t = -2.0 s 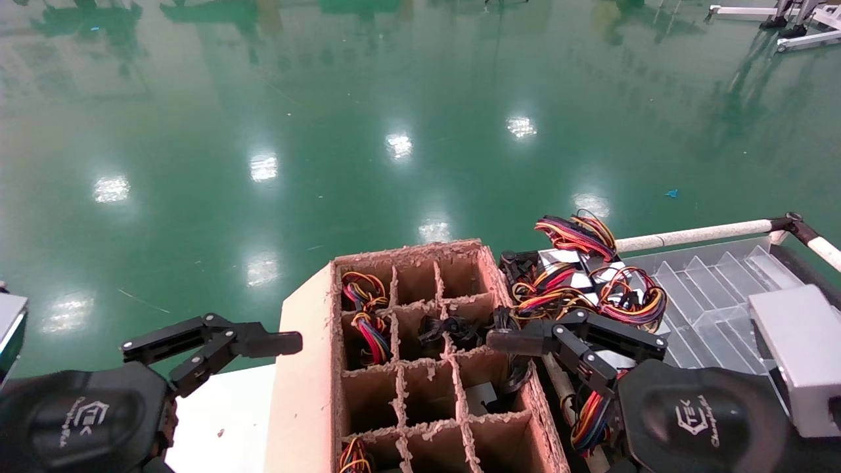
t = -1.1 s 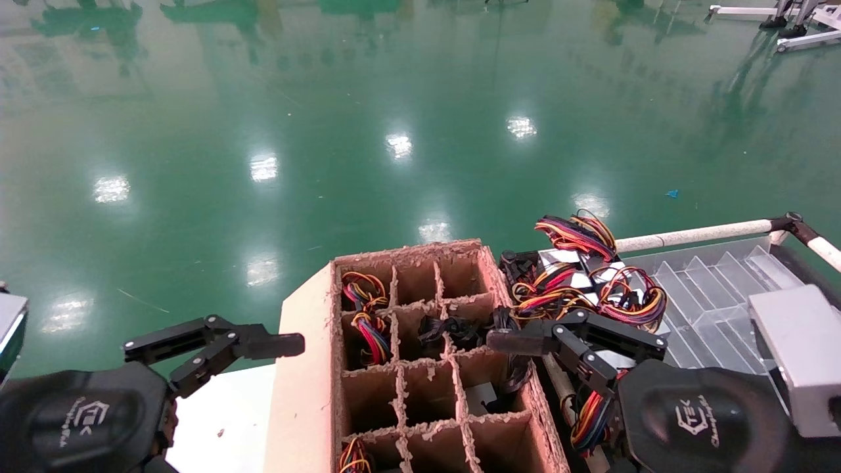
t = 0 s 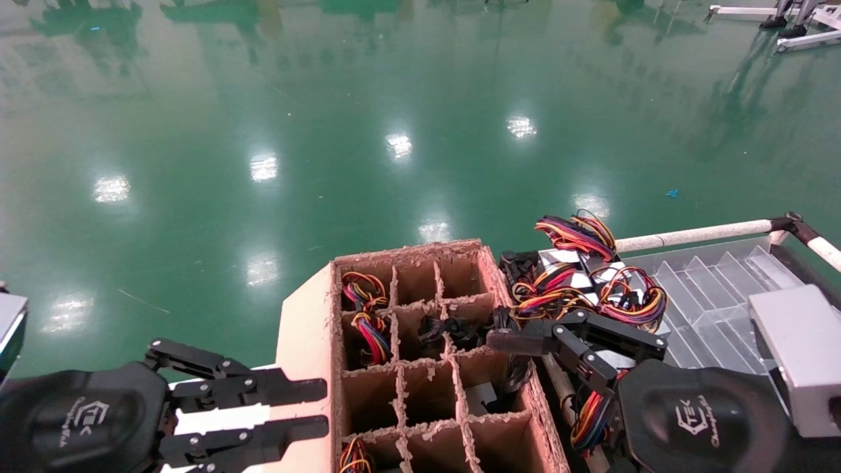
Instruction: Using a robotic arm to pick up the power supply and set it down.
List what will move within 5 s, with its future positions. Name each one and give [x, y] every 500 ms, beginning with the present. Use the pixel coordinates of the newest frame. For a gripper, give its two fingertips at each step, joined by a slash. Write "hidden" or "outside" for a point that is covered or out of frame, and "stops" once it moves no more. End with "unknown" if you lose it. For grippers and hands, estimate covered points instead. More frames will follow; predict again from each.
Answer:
grey power supply with black cables: [489, 409] [489, 409] [489, 409] [489, 409] [489, 409] [489, 408] [489, 407] [486, 382] [504, 286] [595, 187] [701, 179]
robot's left gripper: [323, 429]/[323, 381] [326, 409]/[326, 398] [326, 409]/[326, 399] [324, 428]/[323, 382] [312, 464]/[313, 357] outside/[302, 343] stops
robot's right gripper: outside/[497, 372] outside/[497, 370] [493, 403]/[510, 332] [494, 379]/[520, 329] [484, 377]/[511, 336] [474, 372]/[493, 346] [476, 361]/[483, 351] [472, 297]/[474, 294] [507, 133]/[509, 131] outside [737, 33]/[740, 31]

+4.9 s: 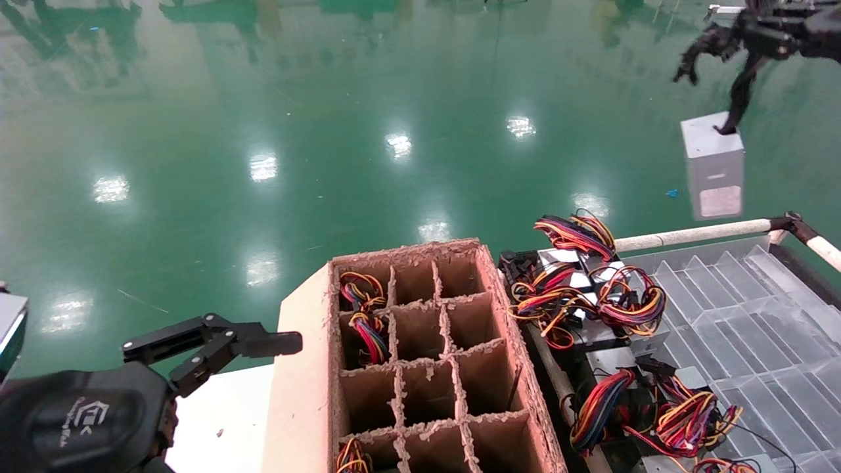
grey power supply with black cables: [714, 167] [652, 230] [631, 236] [632, 255] [633, 254] [630, 249] [630, 248] [631, 246] [630, 251] [632, 253] [642, 239]
robot's right gripper: [735, 18]/[739, 16] [696, 90]/[699, 88] [653, 126]/[656, 125] [651, 153]/[654, 152] [660, 141]/[662, 141] [653, 139]/[655, 139] [678, 138]/[679, 139] [675, 135]/[676, 136] [693, 157]/[694, 159] [696, 147]/[698, 148] [690, 111]/[693, 111]

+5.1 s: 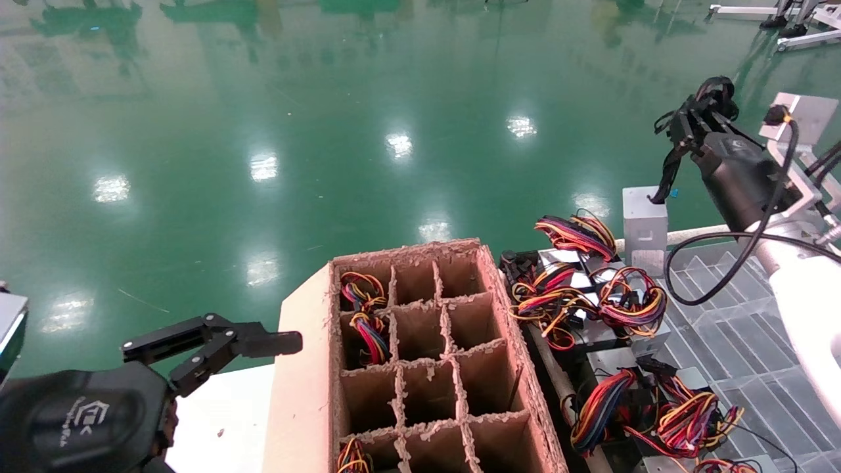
grey power supply with black cables: [645, 234] [632, 231] [638, 240] [648, 252] [647, 255] [642, 252] [644, 257] [647, 258] [645, 255] [635, 249] [631, 251]
robot's right gripper: [689, 102]/[691, 102] [680, 94]/[683, 94] [695, 133]/[697, 133] [731, 150]/[734, 151] [712, 130]/[716, 130] [681, 151]/[683, 150] [682, 156]/[684, 153] [688, 159]/[690, 156] [674, 144]/[677, 142] [642, 150]/[643, 148] [620, 151]/[622, 149]

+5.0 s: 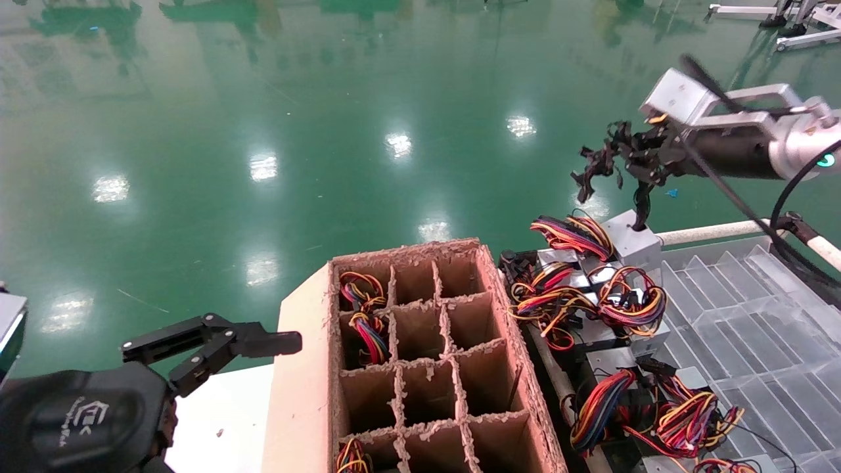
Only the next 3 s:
grey power supply with black cables: [631, 251] [629, 248] [637, 263] [647, 281] stops
robot's right gripper: [620, 151]/[622, 149] [635, 147]/[637, 145] [683, 155]/[686, 154] [692, 175]/[694, 174] [687, 183]/[692, 181] [680, 185]/[700, 179] [674, 189]/[711, 177]

